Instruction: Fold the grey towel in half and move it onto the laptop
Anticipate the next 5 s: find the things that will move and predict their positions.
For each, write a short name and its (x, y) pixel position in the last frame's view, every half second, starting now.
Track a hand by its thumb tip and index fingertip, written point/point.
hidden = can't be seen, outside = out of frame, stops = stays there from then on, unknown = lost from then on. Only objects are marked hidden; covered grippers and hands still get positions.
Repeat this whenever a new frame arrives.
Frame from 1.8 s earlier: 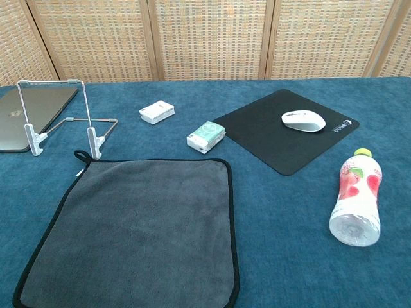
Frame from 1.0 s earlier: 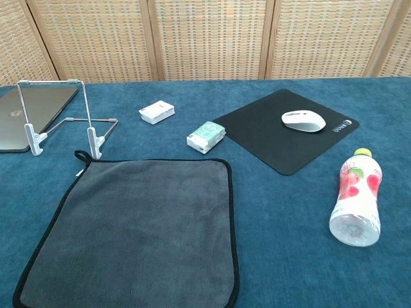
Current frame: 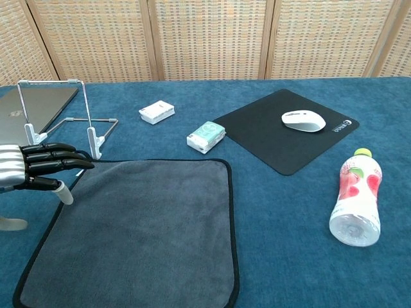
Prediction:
grey and blue towel: (139, 235) (139, 235) (139, 235) (139, 235) (139, 235) (141, 234) (154, 234) (172, 235) (182, 234) (184, 233) (186, 233)
silver and black robot hand: (25, 225)/(69, 202) (39, 226)/(79, 207) (51, 226)/(85, 213) (56, 223)/(77, 217) (58, 216)/(68, 218) (76, 207)/(87, 208) (121, 200)/(132, 201) (166, 201)/(175, 202) (196, 209)/(207, 209) (211, 212)/(222, 213) (217, 214)/(261, 199)

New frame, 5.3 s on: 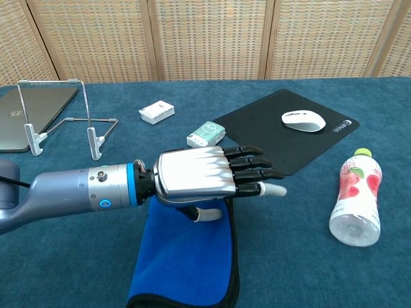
silver and black robot hand: (220, 214)/(284, 191) (188, 184)/(234, 165) (140, 176)/(168, 167) (126, 189)/(153, 181) (131, 195)/(155, 188) (142, 193)/(156, 190) (151, 184)/(159, 183) (165, 174)/(169, 173) (202, 170)/(208, 168) (211, 158)/(236, 143) (188, 140)/(209, 122)

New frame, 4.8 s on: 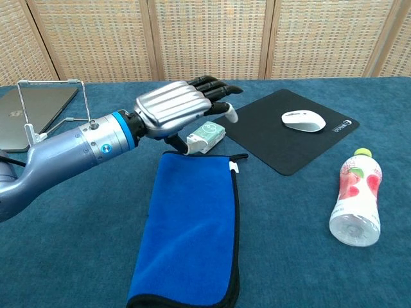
grey and blue towel: (189, 232) (189, 232) (189, 232) (189, 232) (189, 232) (189, 232) (189, 232) (189, 232) (189, 231) (189, 223) (185, 183)
silver and black robot hand: (206, 144)/(234, 121) (162, 132)/(170, 123) (159, 149)/(167, 135) (165, 151)/(171, 139) (166, 160)/(172, 149) (167, 166)/(173, 155) (168, 167)/(172, 157) (169, 169)/(172, 161) (171, 167)/(173, 159) (172, 151)/(174, 143) (169, 107)/(171, 97)

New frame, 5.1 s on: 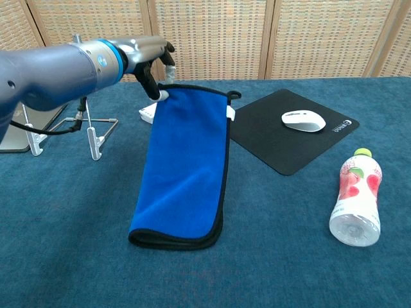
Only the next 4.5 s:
grey and blue towel: (184, 169) (167, 96) (113, 42) (72, 48) (51, 59) (46, 77) (48, 97) (49, 109) (52, 110) (57, 111)
silver and black robot hand: (167, 95)/(170, 84) (139, 28)/(140, 16) outside outside outside outside outside outside outside outside

